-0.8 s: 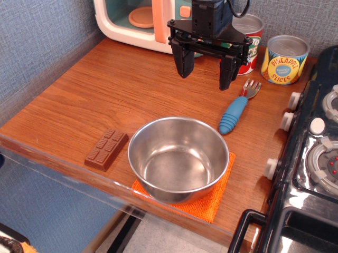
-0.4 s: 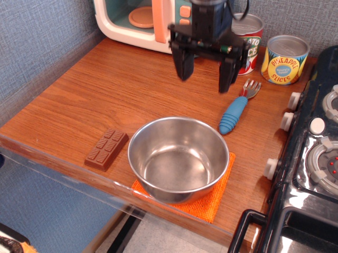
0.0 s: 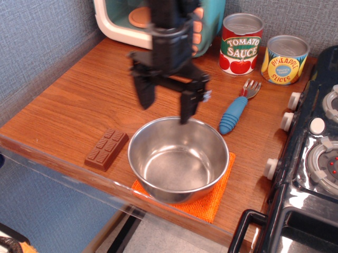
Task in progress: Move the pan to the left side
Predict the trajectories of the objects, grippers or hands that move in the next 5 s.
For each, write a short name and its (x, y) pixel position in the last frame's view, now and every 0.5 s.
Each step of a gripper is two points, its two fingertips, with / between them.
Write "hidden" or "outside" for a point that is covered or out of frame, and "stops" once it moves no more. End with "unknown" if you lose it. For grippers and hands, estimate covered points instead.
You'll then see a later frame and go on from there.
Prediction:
steel bowl: (178, 160) (178, 160) (178, 160) (180, 150) (183, 134) (149, 121) (90, 110) (43, 103) (48, 105) (54, 105) (57, 107)
black robot gripper: (146, 108)/(184, 123) (137, 126)/(170, 140) (128, 144)/(157, 158) (126, 141)/(149, 152) (130, 124)/(144, 130) (99, 112)/(108, 116) (44, 103)/(51, 106) (0, 97)/(6, 100) (3, 104)/(11, 105) (8, 95)/(29, 93) (30, 62)/(68, 61)

